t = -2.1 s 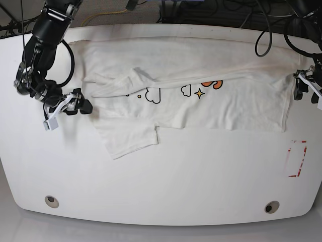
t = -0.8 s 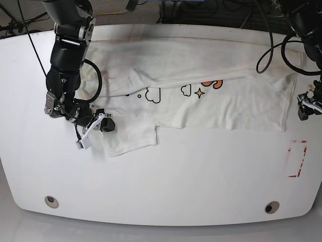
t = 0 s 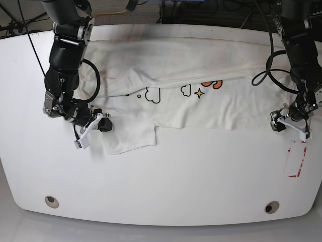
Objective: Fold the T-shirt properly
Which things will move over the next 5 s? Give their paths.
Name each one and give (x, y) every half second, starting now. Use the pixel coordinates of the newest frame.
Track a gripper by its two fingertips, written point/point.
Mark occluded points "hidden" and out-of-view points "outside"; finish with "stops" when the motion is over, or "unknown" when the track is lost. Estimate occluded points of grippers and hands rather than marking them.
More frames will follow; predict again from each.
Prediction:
white printed T-shirt: (185, 87) (185, 87) (185, 89) (186, 91) (188, 82) (195, 66) (200, 58) (200, 56) (200, 56) (193, 74) (186, 85)
robot's left gripper: (294, 124)/(277, 131) (288, 127)/(275, 132) (280, 131)/(279, 131) (285, 135)/(284, 135) (300, 113)/(300, 113) (308, 90)/(308, 90) (308, 70)/(304, 69) (315, 75)/(301, 73) (309, 52)/(296, 51) (297, 76)/(283, 74) (306, 88)/(291, 88)
robot's right gripper: (110, 130)/(109, 131) (110, 130)/(110, 130) (108, 140)/(108, 140) (103, 140)/(103, 140) (101, 113)/(101, 113) (105, 90)/(105, 90) (109, 72)/(103, 76) (114, 78)/(99, 87) (126, 73)/(119, 76) (112, 89)/(105, 91) (105, 95)/(98, 97)

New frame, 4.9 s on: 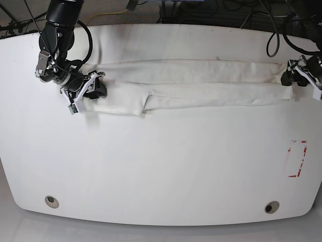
white printed T-shirt: (185, 85) (188, 85) (188, 85) (188, 85) (182, 90) (167, 89) (163, 89) (162, 89) (161, 88) stops
robot's left gripper: (299, 85)/(286, 84) (306, 81)/(291, 82) (304, 83)/(289, 85) (290, 86)/(289, 86) (283, 99)/(282, 98) (230, 98)/(228, 97) (208, 105)/(206, 104) (200, 107)/(191, 99) (205, 112)/(196, 105) (227, 92)/(224, 91) (228, 92)/(226, 92)
robot's right gripper: (104, 95)/(97, 97) (108, 95)/(102, 97) (108, 95)/(102, 97) (108, 95)/(102, 97) (109, 95)/(103, 97) (109, 95)/(103, 97) (109, 95)/(102, 97) (109, 95)/(102, 97) (108, 95)/(101, 98) (83, 107)/(69, 108) (85, 97)/(73, 95)

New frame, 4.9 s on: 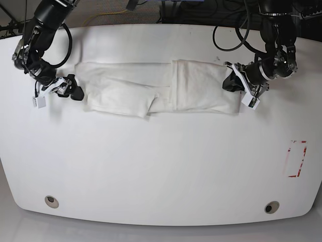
white printed T-shirt: (158, 88) (161, 88) (159, 95) (180, 95) (196, 94) (197, 93) (197, 93) (197, 93) (197, 93) (203, 94) (216, 98)
robot's left gripper: (228, 93)/(226, 92) (228, 93)/(226, 92) (227, 89)/(226, 88) (223, 89)/(222, 88) (223, 89)/(222, 88) (238, 99)/(231, 98) (298, 105)/(292, 105) (306, 89)/(299, 89) (307, 82)/(300, 82) (302, 78)/(295, 78) (295, 76)/(288, 76)
robot's right gripper: (78, 101)/(66, 99) (100, 98)/(90, 96) (98, 107)/(97, 107) (148, 107)/(147, 107) (193, 104)/(192, 105) (212, 102)/(198, 112) (208, 93)/(194, 108) (226, 88)/(213, 105) (224, 95)/(215, 108) (223, 105)/(221, 106) (235, 122)/(233, 123)

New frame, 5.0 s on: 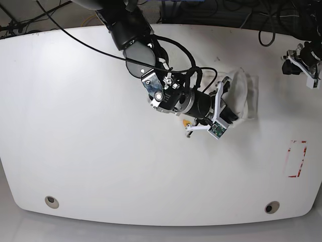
white printed T-shirt: (216, 98) (216, 102) (216, 102) (215, 102) (216, 102) (222, 102) (227, 102) (229, 102) (236, 106) (238, 107) (238, 107)
robot's left gripper: (295, 76)/(288, 76) (289, 73)/(282, 73) (272, 94)/(264, 91) (233, 101)/(225, 95) (243, 104)/(235, 101) (278, 103)/(270, 102) (264, 116)/(255, 112) (246, 128)/(238, 125) (263, 129)/(256, 127) (271, 124)/(263, 121) (264, 98)/(257, 95)
robot's right gripper: (235, 122)/(233, 123) (237, 133)/(234, 136) (253, 127)/(235, 142) (201, 129)/(194, 133) (191, 121)/(184, 124) (194, 110)/(188, 113) (208, 116)/(202, 121) (207, 119)/(201, 124) (205, 113)/(198, 118) (201, 121)/(194, 126) (205, 129)/(198, 133)

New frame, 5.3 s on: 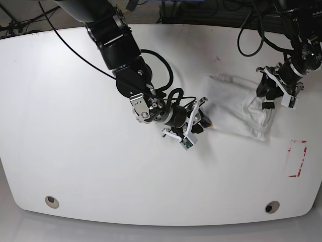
white printed T-shirt: (238, 107) (238, 108) (237, 108) (242, 100) (255, 89) (254, 86) (251, 87) (259, 93) (286, 101) (309, 101) (313, 100)
robot's left gripper: (268, 98)/(260, 96) (266, 103)/(259, 101) (263, 113)/(255, 112) (254, 123)/(247, 120) (260, 134)/(252, 130) (260, 107)/(251, 104) (263, 98)/(254, 98) (262, 93)/(250, 94) (292, 107)/(281, 103) (310, 107)/(300, 100) outside/(314, 118)
robot's right gripper: (207, 126)/(201, 130) (209, 127)/(203, 131) (210, 111)/(204, 115) (215, 90)/(210, 96) (231, 78)/(226, 84) (224, 89)/(219, 95) (214, 104)/(208, 111) (195, 116)/(188, 122) (188, 112)/(181, 117) (187, 111)/(180, 116) (184, 111)/(178, 117)

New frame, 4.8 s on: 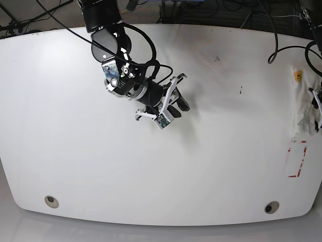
white printed T-shirt: (313, 100) (313, 100) (314, 98) (320, 91) stops
robot's left gripper: outside/(316, 108) (309, 116)/(297, 114) (305, 100)/(294, 99) (318, 98)/(307, 97) (291, 112)/(278, 109) (260, 100)/(248, 97) (254, 55)/(241, 52) (256, 16)/(244, 15) outside (238, 1)/(229, 1) (224, 6)/(216, 6)
robot's right gripper: (187, 112)/(180, 117) (184, 111)/(178, 116) (181, 110)/(174, 115) (181, 111)/(174, 116) (153, 121)/(146, 126) (120, 106)/(113, 110) (105, 67)/(98, 70) (104, 22)/(97, 25) outside/(104, 1) outside (116, 10)/(110, 10)

